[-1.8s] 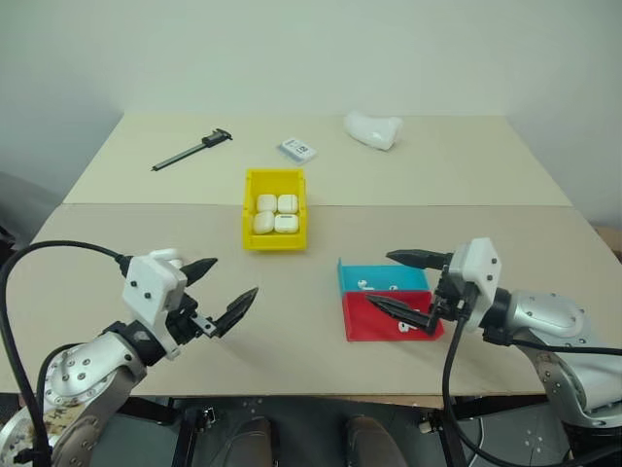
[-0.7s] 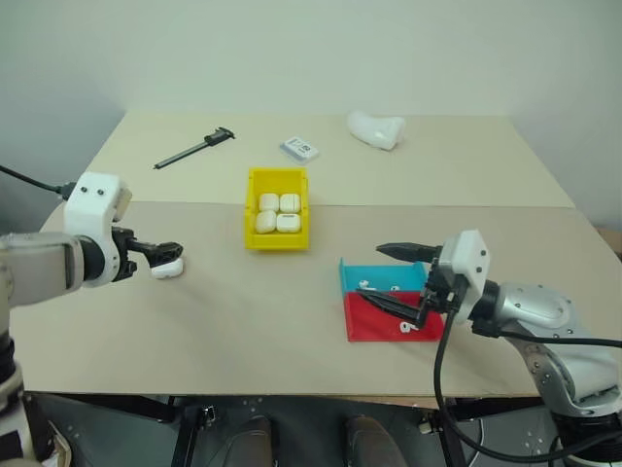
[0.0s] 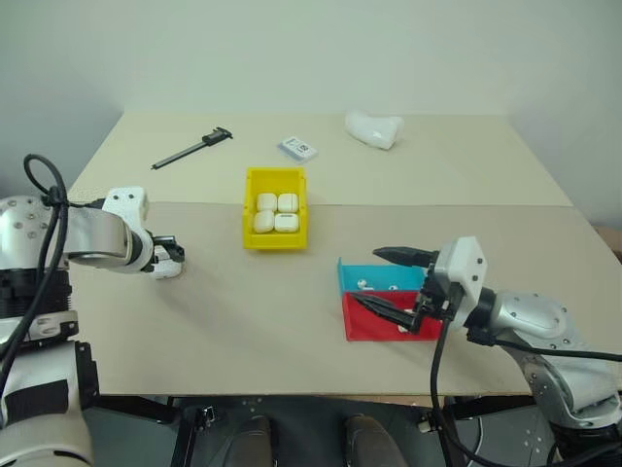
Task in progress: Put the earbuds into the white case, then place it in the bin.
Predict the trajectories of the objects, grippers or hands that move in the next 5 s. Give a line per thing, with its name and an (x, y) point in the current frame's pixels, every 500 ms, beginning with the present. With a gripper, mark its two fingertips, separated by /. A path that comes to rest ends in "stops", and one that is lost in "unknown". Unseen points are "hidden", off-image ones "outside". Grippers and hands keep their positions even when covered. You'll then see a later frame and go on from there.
white earbud charging case: (166, 265) (166, 265) (166, 265) (166, 265) (166, 265) (187, 213) (273, 187) (320, 197) (318, 201) (317, 202) (319, 208)
left gripper: (175, 238)/(185, 256) (165, 249)/(187, 263) (160, 254)/(186, 265) (159, 255)/(186, 265) (159, 256)/(185, 264) (177, 213)/(208, 217) (266, 189)/(294, 209) (314, 195)/(340, 228) (312, 199)/(340, 233) (310, 200)/(340, 233) (312, 205)/(340, 240)
right gripper: (372, 252)/(351, 294) (374, 252)/(353, 295) (375, 253)/(354, 296) (375, 254)/(354, 298) (375, 255)/(353, 299) (376, 255)/(354, 300) (386, 264)/(369, 312) (396, 280)/(390, 314) (402, 302)/(403, 327) (405, 314)/(406, 338) (406, 320)/(404, 334)

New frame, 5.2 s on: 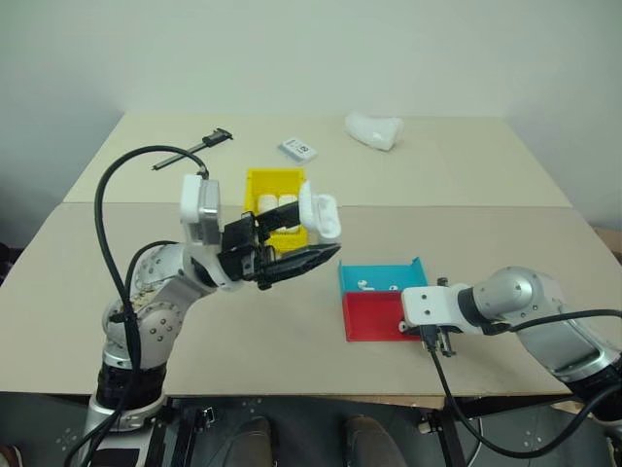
white earbud charging case: (320, 212) (335, 186) (347, 222) (357, 234) (360, 234) (362, 234) (361, 237) (359, 230) (353, 223) (349, 220) (349, 219)
white earbud: (407, 327) (407, 308) (420, 209) (408, 185) (389, 197) (371, 209) (367, 226) (365, 219) (359, 211) stops
left gripper: (313, 209)/(341, 245) (328, 186)/(359, 217) (340, 218)/(368, 257) (350, 228)/(376, 270) (352, 228)/(378, 270) (355, 229)/(380, 270) (354, 233)/(377, 275) (352, 225)/(376, 264) (346, 219)/(373, 256) stops
right gripper: (405, 324)/(403, 332) (404, 306)/(401, 314) (414, 206)/(409, 218) (402, 180)/(397, 193) (385, 191)/(379, 205) (367, 200)/(361, 217) (376, 191)/(363, 234) (396, 185)/(379, 236) (372, 231)/(372, 270) (365, 252)/(369, 276) (362, 261)/(365, 283)

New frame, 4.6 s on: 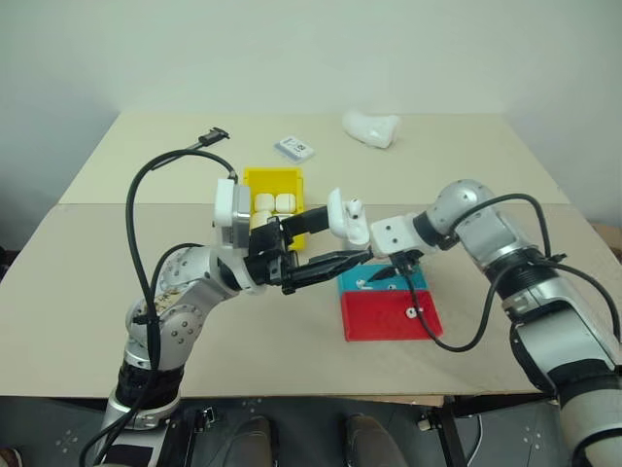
white earbud charging case: (349, 219) (349, 219) (350, 220) (350, 220) (350, 220) (350, 217) (349, 211) (352, 203) (355, 197) stops
white earbud: (355, 208) (355, 208) (356, 208) (356, 208) (356, 208) (356, 206) (355, 199) (358, 191) (358, 185) stops
white earbud: (365, 285) (365, 285) (365, 285) (365, 285) (365, 283) (370, 258) (390, 205) (380, 186) (366, 179) (365, 190) (365, 202)
left gripper: (342, 216)/(370, 252) (343, 216)/(371, 252) (343, 216)/(371, 253) (343, 216)/(371, 253) (343, 216)/(370, 253) (343, 213)/(371, 251) (342, 207)/(370, 243) (345, 200)/(373, 235) (348, 195)/(375, 228) stops
right gripper: (363, 256)/(367, 281) (361, 262)/(365, 284) (359, 269)/(362, 286) (358, 273)/(361, 287) (359, 277)/(361, 286) (366, 252)/(367, 261) (388, 200)/(383, 210) (379, 180)/(374, 191) (365, 170)/(359, 183) (365, 176)/(356, 199) (369, 177)/(360, 204)

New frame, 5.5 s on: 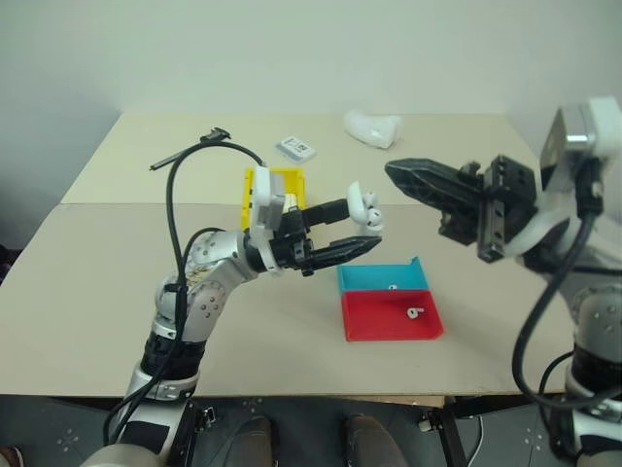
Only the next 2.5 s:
white earbud charging case: (365, 210) (372, 220) (366, 222) (337, 212) (305, 208) (285, 204)
white earbud: (369, 200) (378, 210) hidden hidden hidden hidden
white earbud: (374, 217) (384, 225) hidden hidden hidden hidden
left gripper: (360, 205)/(383, 238) (365, 211)/(388, 244) (358, 210)/(380, 242) (325, 201)/(351, 222) (289, 199)/(318, 206) (264, 195)/(298, 193)
right gripper: (388, 162)/(385, 167) (362, 179)/(360, 184) (374, 204)/(372, 209) (369, 213)/(367, 218) (357, 224)/(356, 228) (348, 235)/(347, 238)

